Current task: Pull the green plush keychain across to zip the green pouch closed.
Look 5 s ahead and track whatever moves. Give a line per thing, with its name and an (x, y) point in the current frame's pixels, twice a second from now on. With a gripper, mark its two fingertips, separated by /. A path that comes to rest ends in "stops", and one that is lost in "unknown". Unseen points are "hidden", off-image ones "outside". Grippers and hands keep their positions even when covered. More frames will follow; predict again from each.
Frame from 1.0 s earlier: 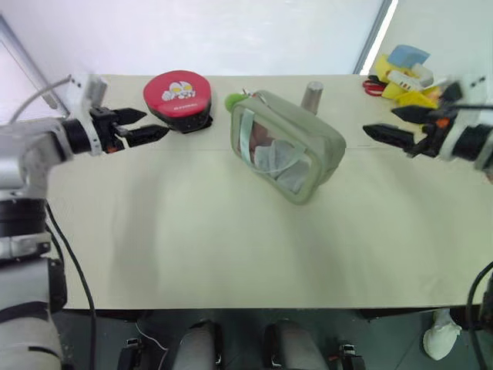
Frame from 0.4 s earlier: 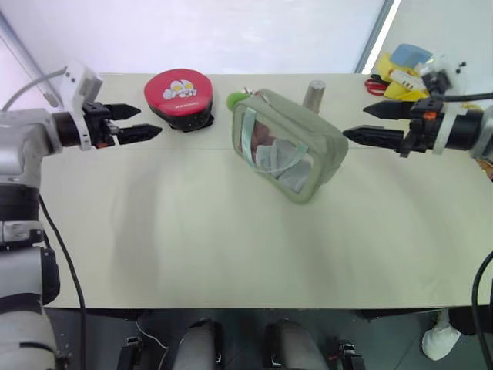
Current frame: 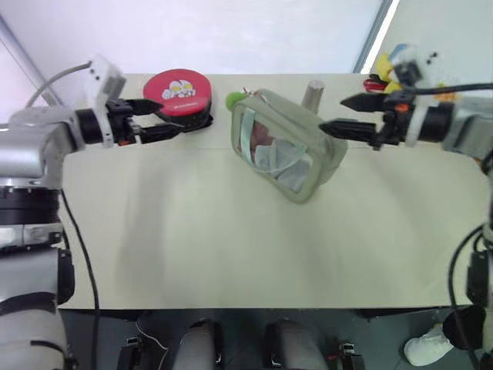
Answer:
green pouch with clear window: (287, 146) (287, 146) (280, 146) (248, 156) (246, 161) (248, 167) (250, 171) (253, 173) (253, 173) stops
green plush keychain: (237, 101) (237, 101) (226, 105) (186, 143) (183, 147) (183, 151) (183, 156) (186, 161) (184, 156) (184, 155) (189, 148)
left gripper: (164, 106)/(185, 127) (179, 126)/(224, 146) (164, 121)/(208, 140) (157, 109)/(182, 133) (154, 118)/(180, 141) (153, 123)/(177, 147) (154, 131)/(177, 153) (167, 141)/(187, 166) (169, 147)/(188, 172) (175, 160)/(188, 178) (185, 154)/(189, 158)
right gripper: (340, 102)/(318, 126) (293, 122)/(273, 142) (278, 130)/(272, 140) (262, 145)/(258, 153) (270, 147)/(267, 161) (285, 149)/(281, 172) (297, 156)/(293, 184) (296, 162)/(291, 177) (294, 163)/(289, 173) (292, 161)/(288, 170) (292, 158)/(286, 168)

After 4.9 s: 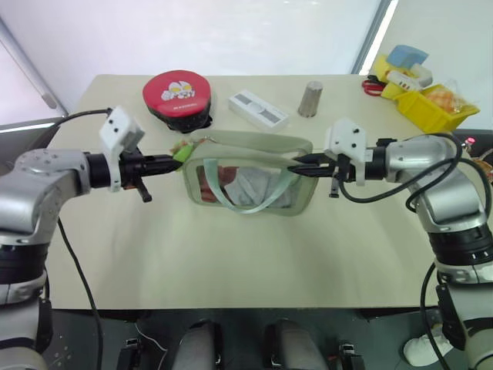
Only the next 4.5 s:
green plush keychain: (183, 153) (213, 130) (220, 136) (220, 137) (219, 138) (219, 136) (218, 133) (239, 115) (320, 105) (330, 162)
left gripper: (180, 160)/(183, 163) (205, 133)/(210, 139) (183, 135)/(218, 161) (185, 146)/(206, 162) (187, 157)/(195, 164) (188, 159)/(194, 164) (189, 158)/(195, 164) (191, 158)/(196, 163) (195, 156)/(201, 162) (199, 156)/(205, 162)
right gripper: (292, 159)/(287, 168) (290, 157)/(284, 166) (289, 156)/(283, 166) (287, 158)/(282, 167) (286, 160)/(280, 169) (265, 147)/(261, 168) (231, 132)/(229, 151) (240, 114)/(237, 124) (323, 104)/(318, 110) (331, 162)/(326, 167)

